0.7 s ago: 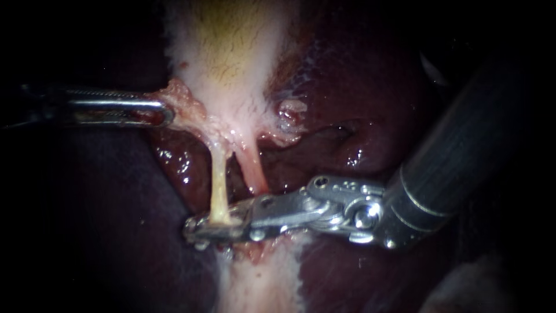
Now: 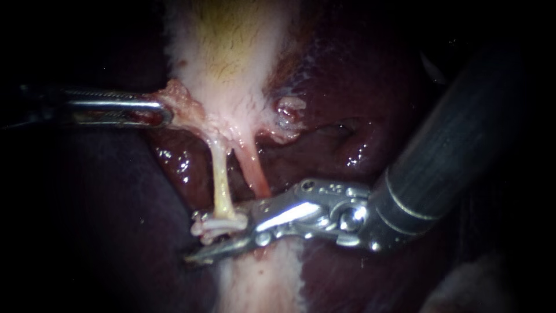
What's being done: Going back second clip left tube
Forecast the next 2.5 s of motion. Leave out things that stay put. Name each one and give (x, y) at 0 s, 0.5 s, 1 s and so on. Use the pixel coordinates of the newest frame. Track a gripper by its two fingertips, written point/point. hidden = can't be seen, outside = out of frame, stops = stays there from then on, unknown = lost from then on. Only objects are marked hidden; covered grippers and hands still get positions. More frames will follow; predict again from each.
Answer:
yellowish tube: (222, 187) (234, 175) (230, 177) (230, 177) (231, 178) (241, 180)
white plastic clip: (219, 224) (235, 196) (233, 200) (232, 200) (233, 200) (240, 202)
white plastic clip: (222, 233) (236, 205) (235, 210) (234, 211) (235, 212) (242, 213)
left gripper: (171, 110)/(169, 120) (171, 110)/(169, 119) (171, 110)/(169, 119) (170, 111)/(168, 120) (171, 111)/(169, 121) (192, 114)/(190, 124)
right gripper: (195, 217)/(183, 258) (215, 184)/(206, 231) (217, 177)/(211, 223) (290, 156)/(289, 208) (338, 144)/(340, 200) (342, 145)/(344, 202)

